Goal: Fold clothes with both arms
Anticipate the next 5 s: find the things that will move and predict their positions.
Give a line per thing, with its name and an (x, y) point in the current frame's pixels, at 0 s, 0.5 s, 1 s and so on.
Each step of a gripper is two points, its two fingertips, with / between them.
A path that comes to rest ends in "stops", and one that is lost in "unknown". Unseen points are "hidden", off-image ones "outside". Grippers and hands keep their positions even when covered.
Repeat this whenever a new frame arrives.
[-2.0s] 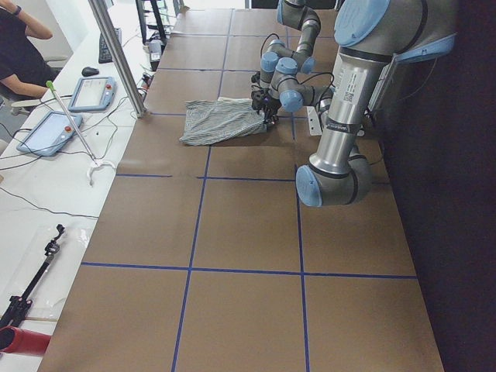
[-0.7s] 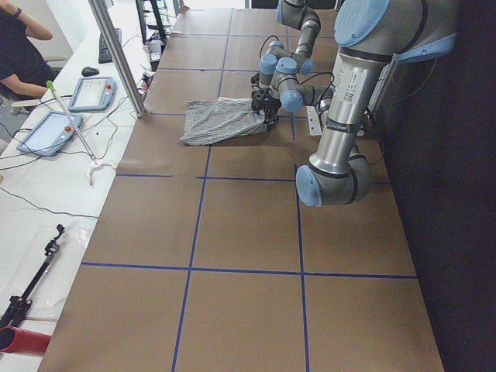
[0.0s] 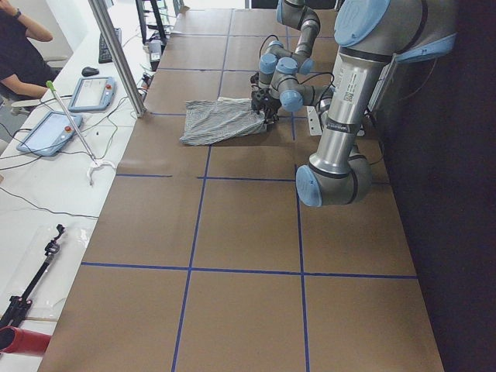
striped shirt: (222, 121) (222, 121) (222, 121) (223, 121) (225, 121) (231, 120) (238, 120) (246, 119) (244, 120) (239, 122) (236, 123)
robot's left gripper: (265, 123)/(265, 123) (265, 123)/(265, 123) (265, 123)/(265, 123) (265, 123)/(265, 123) (266, 123)/(266, 122) (272, 118)/(272, 118) (288, 112)/(288, 112) (292, 109)/(292, 109) (272, 107)/(272, 107) (258, 112)/(258, 111) (233, 120)/(232, 117)
robot's right gripper: (259, 114)/(271, 110) (259, 114)/(270, 111) (260, 114)/(269, 111) (264, 113)/(265, 113) (265, 110)/(266, 110) (268, 103)/(269, 103) (276, 99)/(278, 98) (280, 98)/(281, 98) (265, 93)/(266, 93) (253, 99)/(254, 98) (229, 103)/(230, 103)

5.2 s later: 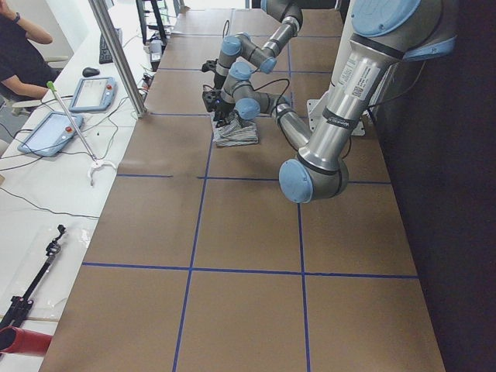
robot's left gripper: (218, 126)/(217, 122) (204, 137)/(200, 121) (211, 135)/(205, 120) (213, 137)/(209, 125) (217, 138)/(215, 128) (220, 138)/(218, 130) (219, 135)/(219, 135) (215, 135)/(215, 135) (214, 143)/(214, 143) (214, 145)/(214, 145) (208, 147)/(208, 146)
robot's right gripper: (216, 106)/(217, 105) (193, 98)/(204, 93) (188, 84)/(197, 77) (183, 72)/(193, 66) stops

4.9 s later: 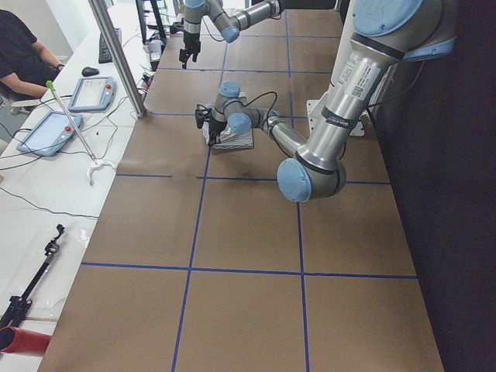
robot's left gripper: (209, 147)/(209, 146) (203, 150)/(202, 141) (196, 147)/(197, 132) stops
robot's right gripper: (185, 70)/(195, 64) (189, 75)/(197, 68) (197, 88)/(202, 80) (203, 106)/(214, 98) (204, 117)/(217, 109) (206, 121)/(218, 113) (206, 123)/(215, 117) (209, 119)/(210, 119) (204, 114)/(204, 114) (198, 110)/(199, 109) (186, 96)/(197, 89)

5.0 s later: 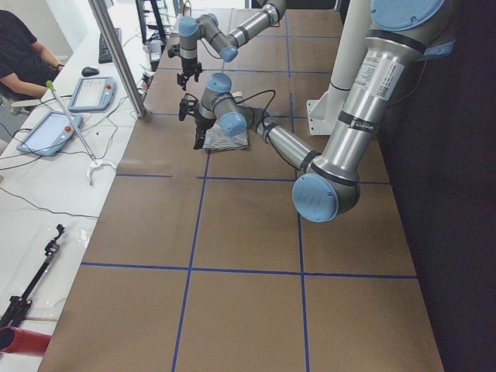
robot's left gripper: (196, 149)/(198, 132) (179, 160)/(186, 142) (156, 199)/(173, 181) (168, 235)/(187, 214) (191, 268)/(205, 244) (202, 279)/(214, 253) (202, 280)/(215, 254) (207, 277)/(215, 250) (211, 273)/(215, 245) stops
robot's right gripper: (186, 93)/(197, 86) (197, 41)/(203, 32) (222, 3)/outside outside (248, 2)/outside (248, 6)/(247, 1) (245, 5)/(245, 0) stops

